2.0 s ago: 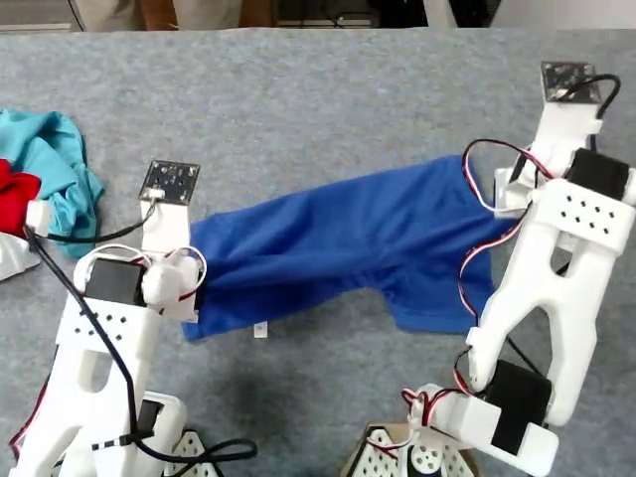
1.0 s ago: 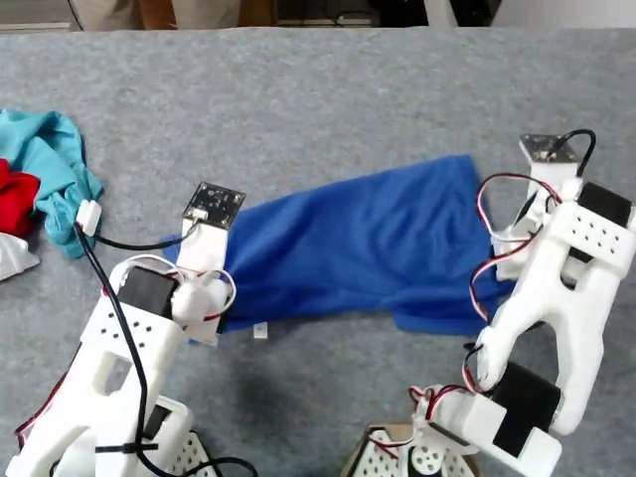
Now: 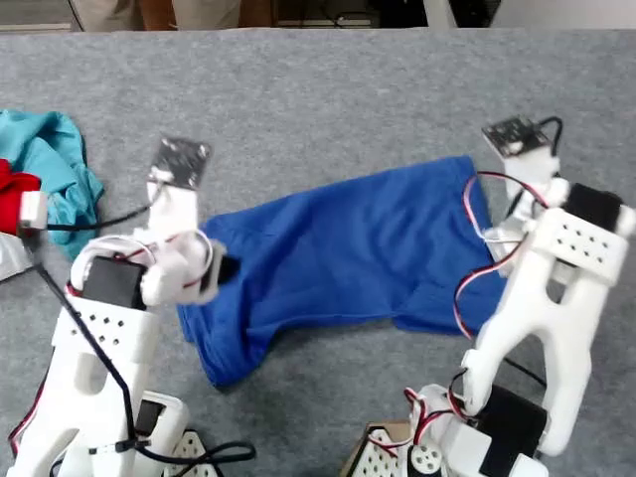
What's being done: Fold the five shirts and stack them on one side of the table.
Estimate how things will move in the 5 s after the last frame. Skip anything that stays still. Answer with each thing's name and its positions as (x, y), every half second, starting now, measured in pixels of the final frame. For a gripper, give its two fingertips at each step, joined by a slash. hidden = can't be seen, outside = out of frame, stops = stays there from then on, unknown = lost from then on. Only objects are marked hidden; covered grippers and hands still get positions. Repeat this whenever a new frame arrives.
blue shirt: (337, 261) (337, 261) (337, 261) (337, 261) (337, 261) (337, 261) (337, 261) (336, 261) (333, 259) (330, 252) (329, 249)
left gripper: (209, 272)/(237, 268) (185, 248)/(212, 245) (172, 241)/(201, 244) (168, 241)/(190, 243) (165, 240)/(179, 241) (163, 240)/(175, 240) (165, 243)/(187, 243) (169, 240)/(179, 239) (166, 223)/(174, 222) (161, 199)/(169, 197) (163, 198)/(174, 195)
right gripper: (500, 256)/(521, 250) (477, 196)/(499, 194) (474, 172)/(494, 170) (474, 169)/(489, 168) (473, 166)/(484, 165) (473, 164)/(481, 164) stops

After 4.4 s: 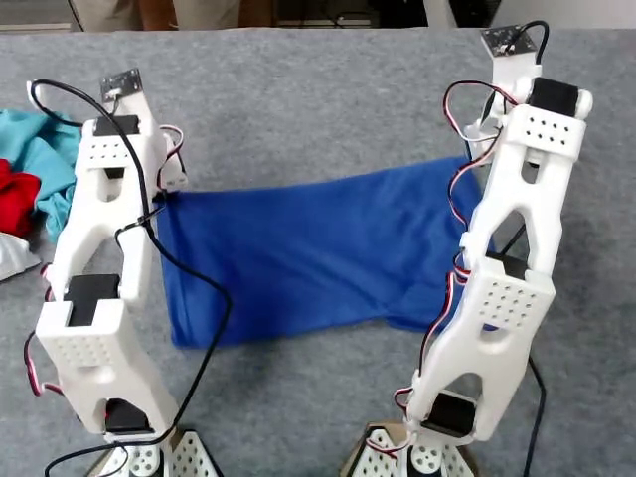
blue shirt: (330, 252) (329, 249) (329, 249) (329, 249) (329, 247) (328, 244) (328, 241) stops
left gripper: (161, 199)/(169, 198) (163, 198)/(170, 196) (164, 198)/(190, 191) (172, 213)/(194, 211) (179, 225)/(200, 225) (171, 214)/(193, 213) (162, 203)/(186, 202) (185, 211)/(192, 212) (177, 216)/(185, 216) (180, 207)/(190, 207) (192, 220)/(211, 224)
right gripper: (473, 164)/(481, 164) (473, 164)/(481, 164) (455, 165)/(463, 165) (441, 172)/(449, 172) (444, 172)/(452, 172) (453, 167)/(461, 168) (462, 162)/(470, 163) (442, 176)/(451, 177) (440, 181)/(448, 182) (464, 170)/(474, 169) (511, 178)/(525, 172)

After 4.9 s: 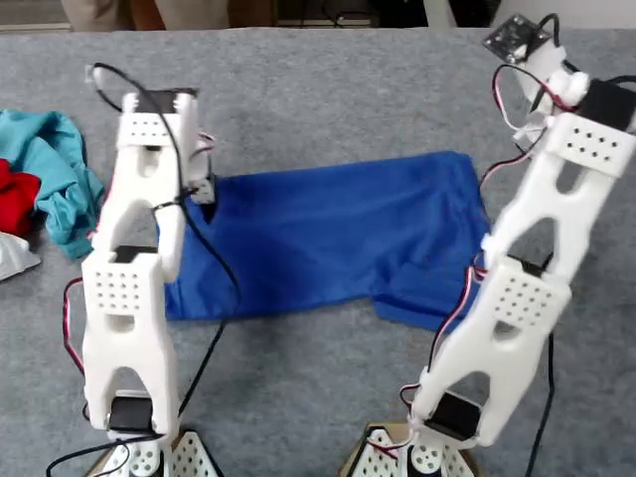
left gripper: (191, 219)/(209, 222) (196, 227)/(219, 234) (195, 234)/(221, 243) (194, 236)/(220, 245) (194, 236)/(220, 245) (194, 236)/(220, 245) (194, 236)/(220, 245) (194, 236)/(220, 245) (194, 236)/(220, 245) (194, 236)/(220, 245) (194, 245)/(218, 254)
right gripper: (518, 161)/(532, 156) (484, 248)/(498, 237) (459, 291)/(468, 275) (451, 297)/(457, 279) (450, 297)/(456, 279) (446, 295)/(451, 278) (447, 289)/(451, 278) (449, 277)/(453, 269) (448, 263)/(452, 255) (447, 249)/(451, 241) (449, 270)/(453, 253)

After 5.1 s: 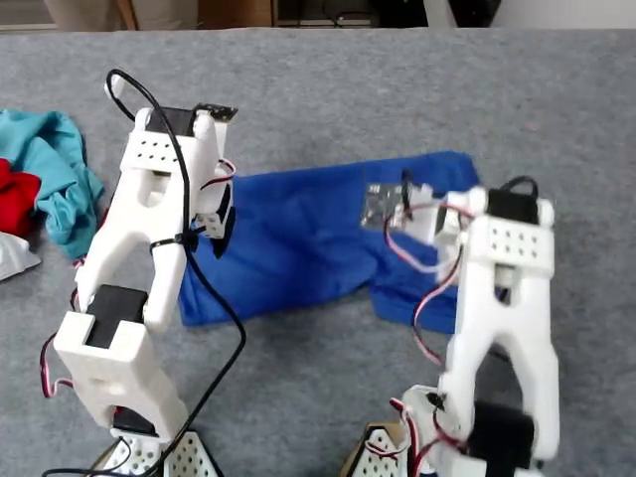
right gripper: (449, 279)/(454, 259) (447, 280)/(452, 261) (448, 272)/(453, 253) (448, 277)/(453, 259) (447, 277)/(452, 261) (449, 275)/(454, 259) (448, 281)/(453, 266) (448, 291)/(453, 275) (447, 290)/(452, 274) (445, 283)/(450, 272) (441, 299)/(445, 291)

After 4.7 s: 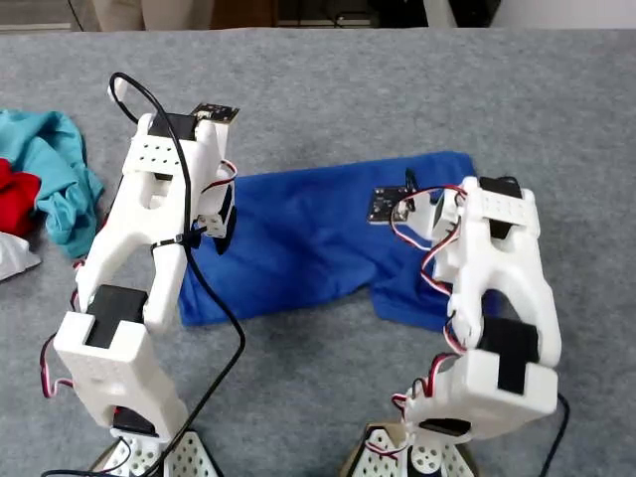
left gripper: (196, 245)/(221, 253) (196, 245)/(221, 253) (196, 245)/(221, 253) (196, 245)/(221, 253) (196, 245)/(221, 253) (194, 244)/(218, 252) (190, 241)/(213, 247) (187, 235)/(212, 240) (192, 197)/(221, 192) (183, 197)/(209, 188) (184, 203)/(210, 195)
right gripper: (445, 281)/(449, 273) (439, 311)/(443, 303) (433, 340)/(436, 332) (433, 348)/(437, 335) (432, 344)/(437, 328) (431, 345)/(436, 331) (439, 342)/(444, 325) (439, 343)/(444, 326) (453, 243)/(466, 226) (459, 177)/(475, 162) (450, 179)/(466, 166)

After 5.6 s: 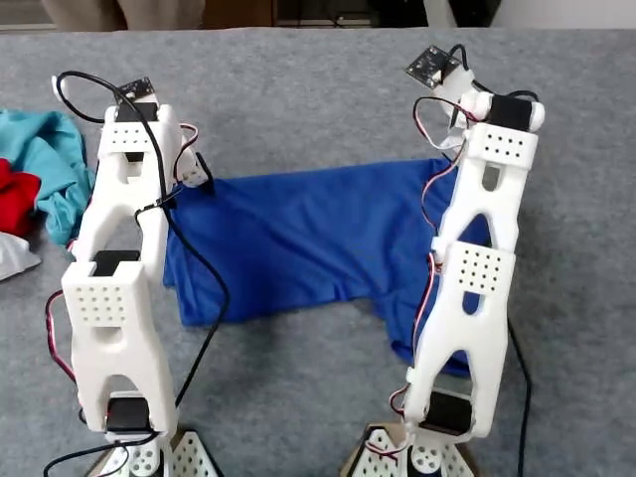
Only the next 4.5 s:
blue shirt: (337, 249) (337, 249) (337, 249) (337, 247) (339, 226) (339, 220) (340, 215) stops
left gripper: (185, 203)/(213, 194) (182, 200)/(211, 192) (180, 197)/(209, 191) (180, 198)/(209, 192) (181, 201)/(209, 197) (182, 207)/(207, 206) (183, 213)/(205, 216) (193, 225)/(208, 226) (196, 222)/(205, 222) (194, 214)/(203, 214)
right gripper: (453, 167)/(469, 155) (445, 174)/(456, 166) (437, 180)/(444, 174) (437, 174)/(444, 168) (440, 141)/(447, 136) (457, 133)/(468, 127) (473, 125)/(489, 118) (497, 116)/(516, 108) (509, 111)/(529, 104) (509, 111)/(529, 104)

